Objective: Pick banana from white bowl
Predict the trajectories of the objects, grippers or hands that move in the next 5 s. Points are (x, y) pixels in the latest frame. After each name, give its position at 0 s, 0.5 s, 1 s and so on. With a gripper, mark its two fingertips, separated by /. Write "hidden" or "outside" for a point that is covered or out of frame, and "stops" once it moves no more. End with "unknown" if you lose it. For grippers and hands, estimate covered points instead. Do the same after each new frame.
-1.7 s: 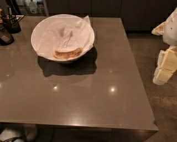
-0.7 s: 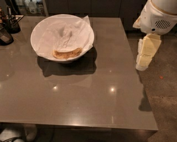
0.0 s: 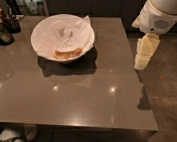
robot gripper with yellow fingers: (140, 69)/(133, 26) (124, 55)/(116, 15) (113, 49)/(105, 11) (105, 47)/(97, 10) (100, 46)/(91, 11) (95, 47)/(85, 14) (87, 49)/(78, 20) (81, 50)/(72, 25) (79, 51)/(70, 28) (77, 53)/(68, 30) (76, 54)/(68, 34)

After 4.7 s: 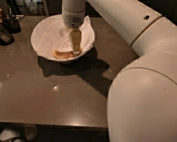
brown spotted banana: (67, 54) (67, 54) (67, 54) (67, 54) (67, 54) (68, 54) (68, 54) (69, 53) (68, 53) (66, 51) (65, 49)
robot gripper with yellow fingers: (76, 53)/(67, 31) (76, 54)/(68, 36) (76, 55)/(69, 40) (75, 56)/(70, 44) (73, 57)/(68, 46) (71, 57)/(68, 49) (71, 57)/(68, 51) (71, 57)/(69, 51) (71, 57)/(69, 50) (70, 56)/(68, 48) (69, 55)/(67, 47)

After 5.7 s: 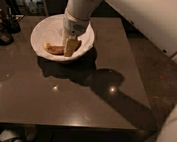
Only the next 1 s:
brown spotted banana: (62, 49) (62, 55) (62, 61)
robot gripper with yellow fingers: (67, 56)/(66, 46) (67, 64)/(66, 53) (67, 72)/(66, 59)

